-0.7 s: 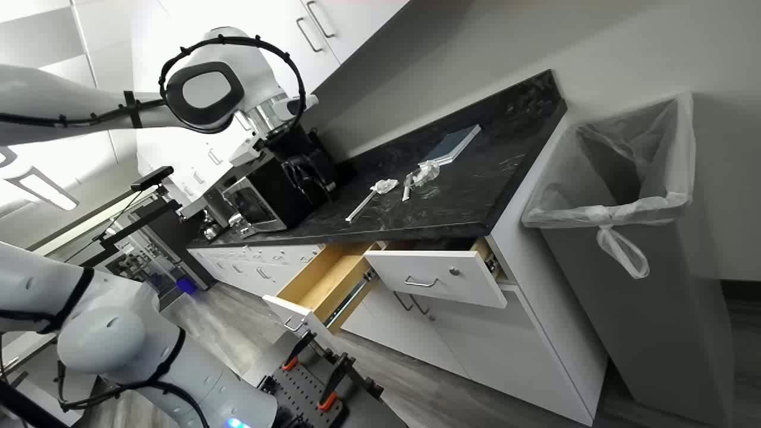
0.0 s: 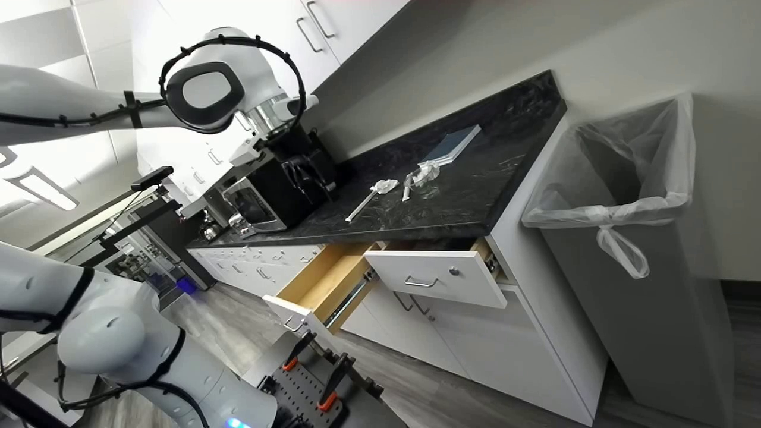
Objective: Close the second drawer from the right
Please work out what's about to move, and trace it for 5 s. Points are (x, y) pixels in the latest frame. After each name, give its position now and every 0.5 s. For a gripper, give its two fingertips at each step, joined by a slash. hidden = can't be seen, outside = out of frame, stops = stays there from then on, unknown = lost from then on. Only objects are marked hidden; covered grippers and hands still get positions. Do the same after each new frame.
gripper: (338, 199)/(318, 201) (338, 199)/(318, 201) (330, 196)/(310, 204) (296, 237)/(276, 253) (290, 253)/(269, 271) (271, 259)/(249, 279) (261, 290)/(238, 311) (258, 296)/(236, 316) (247, 319)/(225, 338) (249, 320)/(231, 337) (244, 327)/(232, 338)

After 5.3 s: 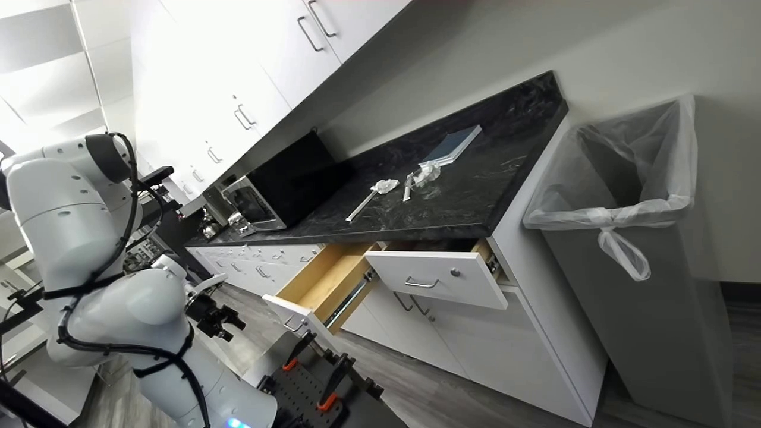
white-fronted wooden drawer: (325, 294) (325, 294) (325, 294) (325, 294) (325, 294) (327, 291) (333, 284) (338, 278) (343, 273) (348, 268) (352, 265)
gripper: (243, 327)/(232, 338) (255, 320)/(252, 322) (254, 320)/(254, 322) (256, 318)/(259, 318) (260, 316)/(260, 316) (272, 304)/(273, 304) (285, 290)/(286, 289) (302, 274)/(303, 274) (302, 275)/(302, 275) (305, 273)/(306, 273) (325, 255)/(325, 255)

